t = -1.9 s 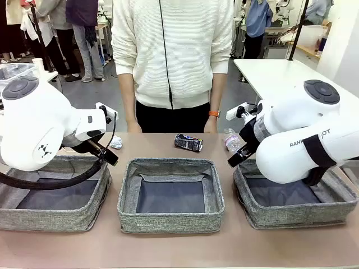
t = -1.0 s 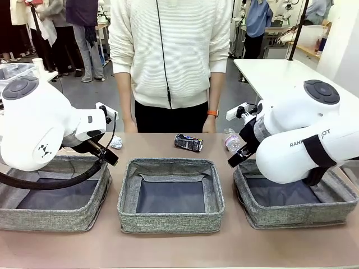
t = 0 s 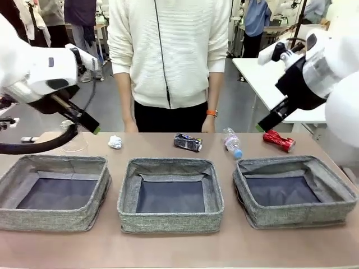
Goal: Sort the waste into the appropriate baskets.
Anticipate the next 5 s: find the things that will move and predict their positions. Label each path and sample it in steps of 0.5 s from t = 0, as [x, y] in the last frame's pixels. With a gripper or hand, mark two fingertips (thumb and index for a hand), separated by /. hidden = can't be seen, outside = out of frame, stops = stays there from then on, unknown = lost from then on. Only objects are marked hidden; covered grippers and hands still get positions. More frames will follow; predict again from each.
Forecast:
hand on the left: [137, 137]/[134, 146] [138, 137]/[134, 146] [139, 137]/[135, 146] [140, 135]/[137, 143] [147, 126]/[144, 131] [142, 118]/[128, 128] [139, 115]/[121, 127] [139, 116]/[121, 127] [140, 115]/[122, 127] stops
robot's left gripper: [97, 131]/[74, 115] [81, 121]/[70, 118] outside outside outside outside outside [90, 97]/[73, 102] [115, 114]/[96, 114] [119, 119]/[98, 121] [120, 128]/[99, 130]
robot's right gripper: [281, 111]/[259, 128] [300, 123]/[281, 129] outside outside outside stops

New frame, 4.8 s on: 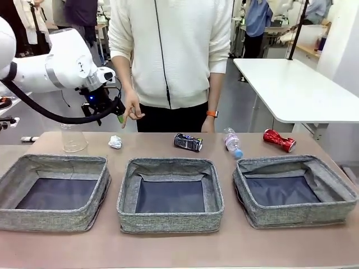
crumpled white paper: [116, 142] [116, 142] [116, 142] [116, 142] [118, 142] [117, 139] [108, 141] [98, 147] [110, 145] [162, 133] [181, 89]
hand on the left: [140, 115]/[123, 128] [140, 116]/[124, 129] [142, 117]/[125, 129] [142, 117]/[126, 129] [142, 117]/[127, 130] [142, 117]/[127, 130] [138, 124]/[127, 135] [130, 134]/[125, 142] [123, 134]/[118, 142] [130, 135]/[125, 143] [148, 134]/[144, 142]
hand on the right: [201, 137]/[205, 145] [202, 137]/[206, 145] [202, 137]/[206, 145] [203, 137]/[206, 145] [202, 137]/[206, 145] [202, 137]/[206, 145] [198, 136]/[202, 144] [191, 134]/[196, 142] [189, 133]/[193, 141] [193, 135]/[197, 143] [211, 136]/[214, 144]
robot's left gripper: [121, 122]/[101, 125] [119, 136]/[99, 138] [124, 141]/[104, 142] [118, 143]/[114, 143] [118, 143]/[114, 144] [116, 141]/[116, 141] [108, 136]/[108, 136] [95, 151]/[95, 151] [101, 151]/[101, 151] [156, 134]/[156, 134] [176, 91]/[175, 90]

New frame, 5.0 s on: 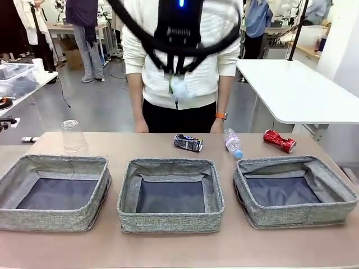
crumpled white paper: [181, 89] [182, 67] [184, 45] [185, 28] [185, 28] [185, 28] [188, 36] [197, 55] [205, 74] [223, 108] [248, 153]
hand on the right: [211, 136]/[214, 144] [207, 136]/[210, 144] [203, 137]/[206, 144] [199, 137]/[203, 145] [196, 134]/[199, 140] [201, 121]/[203, 125] [217, 109]/[223, 115] [227, 112]/[241, 121] [236, 115]/[258, 127] [241, 116]/[266, 129] [242, 116]/[266, 129]
robot's left gripper: [176, 91]/[175, 90] [179, 42]/[178, 42] [178, 32]/[177, 32] [178, 32]/[178, 32] [179, 32]/[178, 32] [179, 32]/[178, 32] [179, 32]/[178, 32] [179, 32]/[178, 32] [188, 52]/[188, 52] [214, 129]/[214, 129] [247, 160]/[246, 160]

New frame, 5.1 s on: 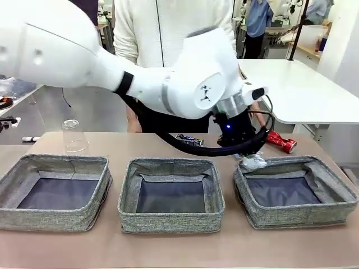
crumpled white paper: [253, 161] [267, 168] [263, 179] [257, 184] stops
hand on the left: [141, 135]/[137, 143] [140, 135]/[136, 143] [140, 135]/[136, 143] [140, 135]/[136, 143] [133, 135]/[129, 143] [123, 134]/[119, 142] [124, 135]/[120, 143] [129, 135]/[125, 143] [137, 135]/[132, 143] stops
hand on the right: [242, 116]/[266, 129] [242, 116]/[266, 129] [241, 116]/[264, 129] [222, 122]/[234, 132] [203, 128]/[208, 137] [192, 133]/[196, 141] [191, 134]/[195, 142] [194, 135]/[198, 143] [199, 137]/[203, 145] [198, 133]/[202, 138] [200, 121]/[206, 129]
robot's left gripper: [253, 161]/[252, 161] [270, 173]/[270, 173] [285, 167]/[256, 166] [283, 165]/[257, 164] [255, 127]/[222, 136] [119, 87]/[101, 116] outside/[3, 139] outside outside stops
robot's right gripper: outside outside outside outside outside [353, 142]/outside [319, 140]/[334, 112] [315, 137]/[327, 108] stops

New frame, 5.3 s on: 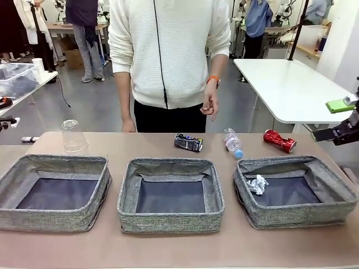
hand on the right: [205, 109]/[213, 122] [208, 110]/[224, 123] [208, 110]/[226, 123] [207, 110]/[225, 123] [207, 110]/[225, 122] [206, 109]/[223, 122] [206, 109]/[223, 122] [206, 110]/[223, 123] [205, 110]/[222, 123] [205, 110]/[222, 123] [205, 111]/[219, 122]
robot's right gripper: [315, 137]/[327, 108] [315, 137]/[327, 108] [291, 138]/[284, 121] [284, 139]/[261, 136] [269, 135]/[247, 133] [249, 132]/[229, 133] [248, 136]/[229, 137] [242, 142]/[223, 142] [236, 144]/[227, 144] [235, 144]/[227, 144] [236, 143]/[231, 143]

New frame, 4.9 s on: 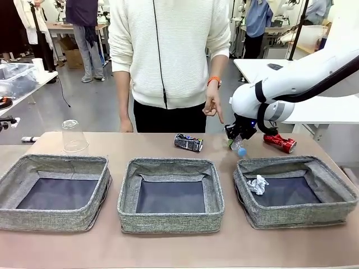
clear plastic bottle with blue cap: [236, 141] [250, 135] [262, 136] [245, 134] [185, 105] [168, 73] [169, 48] [170, 36] stops
hand on the left: [133, 134]/[128, 142] [132, 134]/[127, 142] [128, 135]/[123, 143] [120, 135]/[115, 143] [123, 135]/[119, 143] [133, 136]/[128, 144] [138, 136]/[134, 144] [141, 136]/[137, 144] [143, 136]/[138, 144] [143, 129]/[139, 136] [144, 119]/[141, 124]
hand on the right: [205, 110]/[223, 123] [203, 112]/[204, 117] [198, 134]/[201, 142] [190, 134]/[194, 142] [193, 134]/[196, 142] [199, 137]/[202, 145] [203, 138]/[206, 146] stops
robot's right gripper: [235, 143]/[230, 143] [249, 138]/[244, 137] [258, 140]/[252, 139] [249, 144]/[242, 143] [178, 113]/[170, 110] [171, 81]/[161, 80] [173, 55]/[163, 54] [173, 45]/[162, 43] stops

